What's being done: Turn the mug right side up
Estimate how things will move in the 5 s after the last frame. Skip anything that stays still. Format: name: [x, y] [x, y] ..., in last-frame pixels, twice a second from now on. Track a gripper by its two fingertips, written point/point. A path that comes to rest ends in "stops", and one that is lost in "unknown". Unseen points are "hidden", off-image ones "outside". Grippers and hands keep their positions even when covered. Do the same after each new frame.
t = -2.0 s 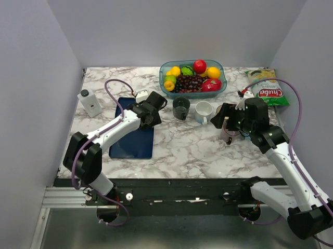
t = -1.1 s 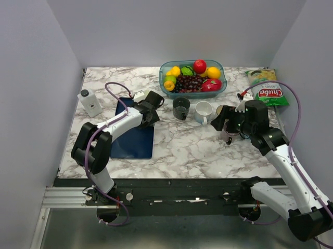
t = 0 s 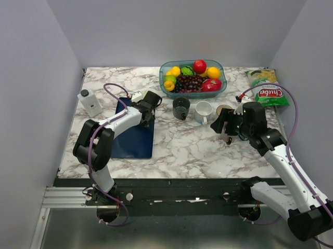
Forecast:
grey-blue glazed mug: [146, 117] [144, 114] [147, 98] [161, 89] [175, 80] [190, 71] [189, 70] [190, 71] [196, 80] [210, 104] [210, 124]
robot's left gripper: [144, 123]/[147, 122] [140, 118]/[142, 116] [149, 107]/[151, 106] [171, 89]/[173, 87] [182, 83]/[183, 82] [188, 85]/[189, 85] [188, 85]/[189, 85] [189, 86]/[189, 86] [183, 94]/[189, 94] [156, 89]/[173, 89] [156, 96]/[173, 95]
robot's right gripper: [211, 125]/[225, 126] [209, 126]/[224, 127] [198, 118]/[208, 120] [188, 107]/[192, 111] [187, 92]/[187, 95] [190, 86]/[189, 89] [190, 85]/[189, 87] [190, 87]/[190, 88] [197, 95]/[197, 95] [215, 114]/[217, 115] [211, 136]/[214, 136]

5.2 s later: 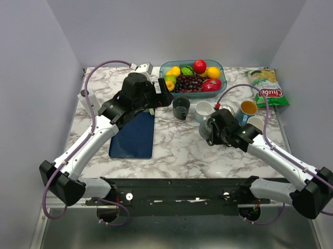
light green mug: [148, 101] [148, 101] [148, 101] [148, 101] hidden [148, 101] [148, 101] [148, 101] [148, 97] [160, 82] [186, 66]
robot's left gripper: [155, 98]/[173, 97] [157, 101]/[173, 100] [156, 102]/[173, 101] [151, 106]/[168, 104] [144, 118]/[159, 115] [145, 112]/[154, 109] [146, 110]/[152, 108] [148, 108]/[148, 108] [146, 111]/[146, 111] [157, 88]/[158, 88] [185, 80]/[186, 80]
robot's right gripper: [212, 138]/[214, 138] [211, 143]/[213, 143] [210, 142]/[212, 142] [201, 139]/[216, 138] [197, 129]/[215, 128] [199, 130]/[217, 131] [198, 133]/[215, 133] [198, 133]/[215, 133] [198, 132]/[216, 132] [192, 126]/[208, 125] [186, 99]/[197, 98]

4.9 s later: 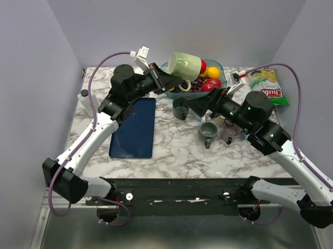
light green mug: [185, 67] [196, 64] [198, 65] [197, 66] [196, 77] [191, 98] [181, 124] [184, 129] hidden [184, 129] [184, 129]
robot's left gripper: [182, 79]/[182, 79] [191, 79]/[191, 79] [192, 80]/[193, 80] [192, 80]/[192, 80] [184, 86]/[192, 86] [139, 98]/[157, 94] [130, 102]/[149, 97] [129, 104]/[148, 99] [131, 106]/[149, 100] [127, 97]/[146, 93] [107, 89]/[127, 83]
robot's right gripper: [186, 101]/[197, 100] [190, 91]/[198, 89] [194, 85]/[197, 83] [194, 84]/[195, 84] [196, 93]/[198, 93] [195, 108]/[197, 108] [185, 133]/[187, 132] [187, 137]/[189, 137] [180, 138]/[194, 134] [204, 114]/[224, 113] [239, 97]/[261, 101]

